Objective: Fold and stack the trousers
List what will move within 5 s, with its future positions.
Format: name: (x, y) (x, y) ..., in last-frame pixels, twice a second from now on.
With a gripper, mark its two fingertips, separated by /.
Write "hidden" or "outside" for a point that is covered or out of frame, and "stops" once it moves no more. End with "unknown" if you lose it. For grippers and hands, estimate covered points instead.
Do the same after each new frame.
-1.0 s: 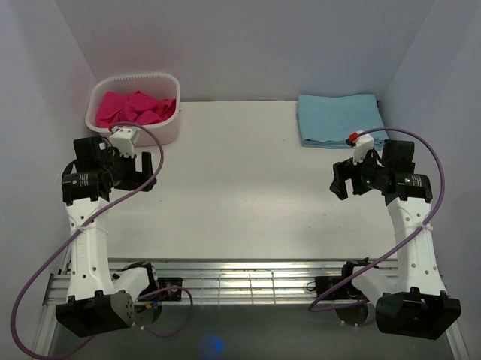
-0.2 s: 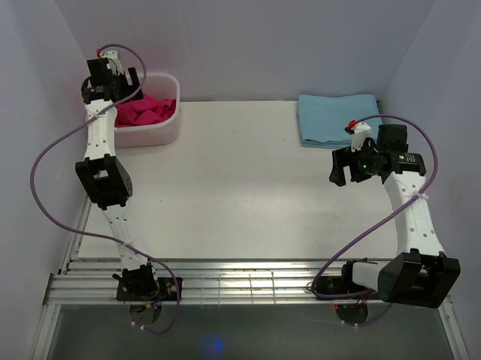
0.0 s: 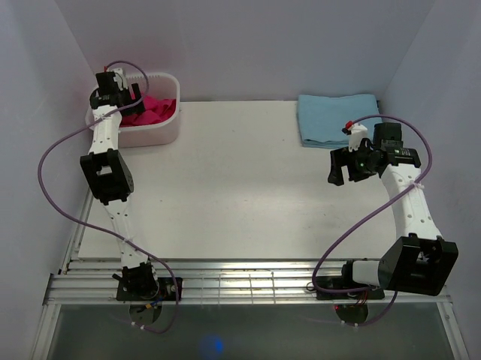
pink trousers: (136, 110) (137, 109) (139, 98) (140, 90) (163, 124) (187, 163) (217, 182) (225, 187) (225, 187) (226, 188) (238, 186)
robot's left gripper: (122, 114)/(142, 110) (135, 119)/(137, 119) (122, 69)/(122, 69) outside (109, 13)/(109, 13) (217, 140)/(217, 140) (257, 167)/(264, 185) (146, 132)/(165, 138) (123, 164)/(138, 155) (143, 164)/(145, 163) (145, 120)/(145, 120)
robot's right gripper: (329, 180)/(349, 174) (329, 181)/(349, 175) (329, 180)/(349, 174) (330, 176)/(351, 168) (326, 177)/(347, 170) (323, 181)/(342, 173) (316, 181)/(332, 175) (277, 194)/(290, 182) (282, 207)/(296, 194) (286, 229)/(299, 217) (295, 219)/(295, 219)

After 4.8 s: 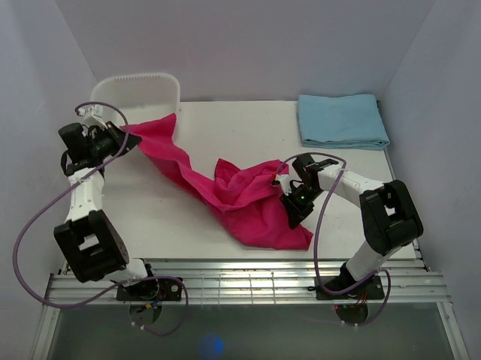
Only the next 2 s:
pink trousers: (230, 190) (251, 179) (306, 176) (266, 201) (249, 211)
robot's left gripper: (141, 137)/(141, 137) (183, 127)/(183, 127) (234, 148)/(244, 152) (151, 133)/(167, 138) (241, 175)/(248, 189)
robot's right gripper: (291, 227)/(292, 226) (325, 180)/(326, 179) (340, 146)/(342, 145) (236, 175)/(247, 176) (284, 154)/(299, 151)

